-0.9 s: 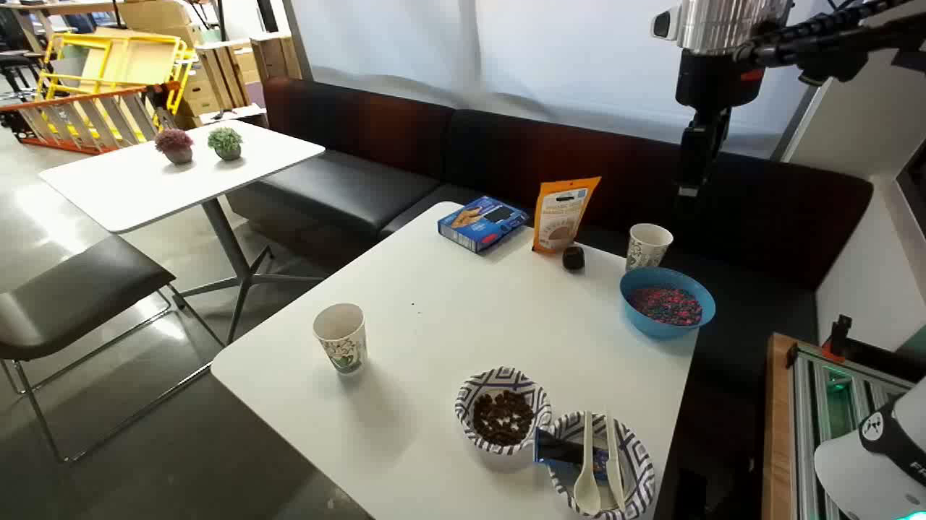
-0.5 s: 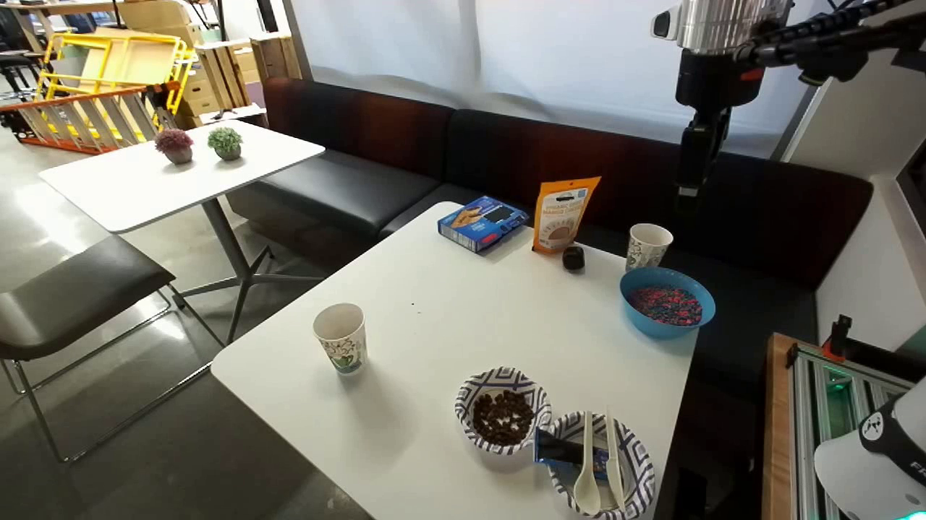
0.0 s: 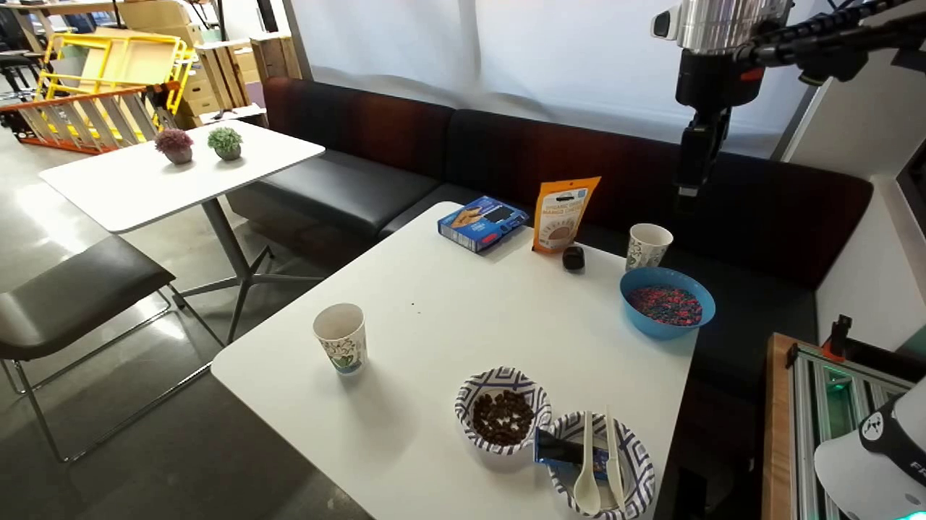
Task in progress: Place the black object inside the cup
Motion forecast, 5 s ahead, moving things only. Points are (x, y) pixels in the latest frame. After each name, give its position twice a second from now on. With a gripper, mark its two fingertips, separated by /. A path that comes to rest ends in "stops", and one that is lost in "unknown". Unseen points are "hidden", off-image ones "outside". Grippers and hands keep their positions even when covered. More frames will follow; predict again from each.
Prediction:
gripper: (701, 177)/(687, 209) (695, 175)/(680, 206) (648, 174)/(621, 190) (618, 211)/(586, 224) (607, 236)/(575, 249) (609, 239)/(577, 251) (592, 235)/(562, 248) (586, 237)/(557, 249) (585, 246)/(556, 260) (583, 255)/(565, 264) (573, 251)/(561, 257)

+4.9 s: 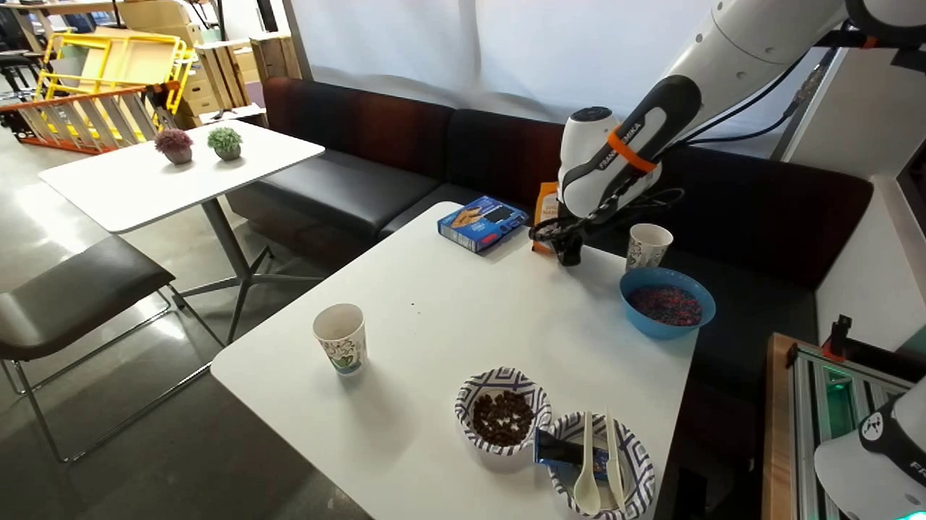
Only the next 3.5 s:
small black container: (570, 254) (539, 216) (478, 205) (396, 215) (349, 255) (339, 285) (338, 312) (340, 339)
gripper: (575, 253)/(563, 259) (544, 216)/(532, 223) (484, 199)/(476, 210) (400, 209)/(395, 224) (351, 252)/(347, 267) (343, 281)/(340, 296) (331, 290)/(327, 309) (349, 268)/(339, 299)

